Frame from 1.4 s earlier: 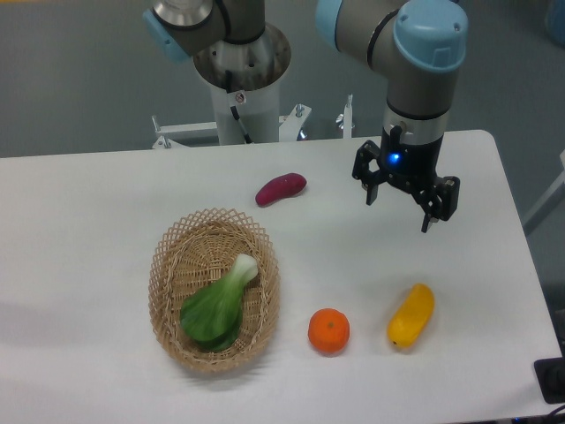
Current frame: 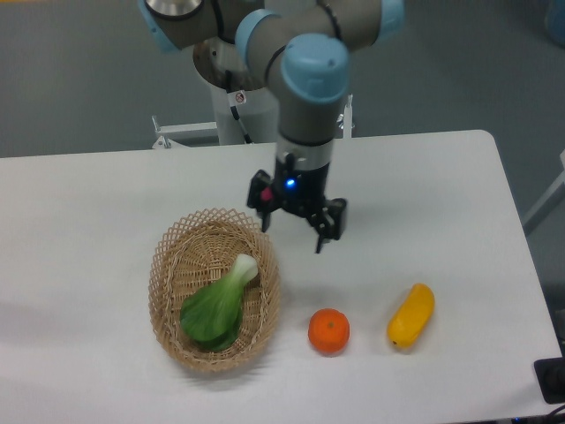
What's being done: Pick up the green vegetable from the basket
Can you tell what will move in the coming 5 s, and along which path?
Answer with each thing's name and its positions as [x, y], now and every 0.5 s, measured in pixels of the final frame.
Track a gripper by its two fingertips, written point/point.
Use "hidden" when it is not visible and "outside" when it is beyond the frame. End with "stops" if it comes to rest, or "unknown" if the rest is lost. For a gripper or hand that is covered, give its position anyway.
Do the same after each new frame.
green bok choy: [217, 307] [217, 307] [217, 307] [217, 307] [217, 307] [217, 307] [214, 308] [218, 313] [243, 322] [304, 313] [370, 276]
gripper: [326, 247]/[275, 229] [269, 266]/[226, 245] [257, 284]/[216, 262] [259, 284]/[221, 261] [254, 283]/[217, 261] [250, 285]/[221, 268] [246, 284]/[227, 273] [246, 285]/[227, 274] [263, 293]/[242, 282] [329, 291]/[304, 281] [400, 249]/[375, 239]

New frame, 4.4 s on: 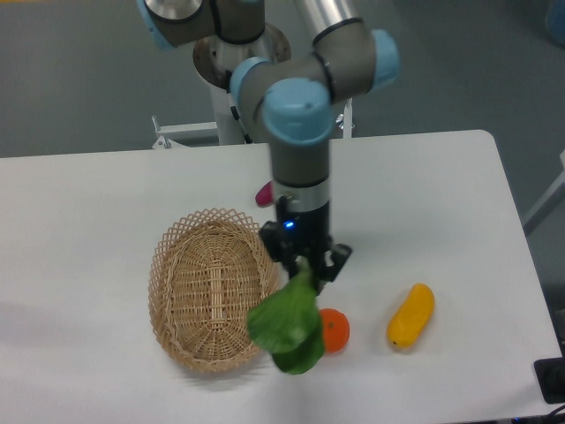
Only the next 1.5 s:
green bok choy: [288, 322] [363, 281] [393, 261] [394, 258]
gripper: [312, 296]/[287, 287] [387, 256]/[362, 246] [424, 236]/[399, 225] [426, 233]/[402, 222]

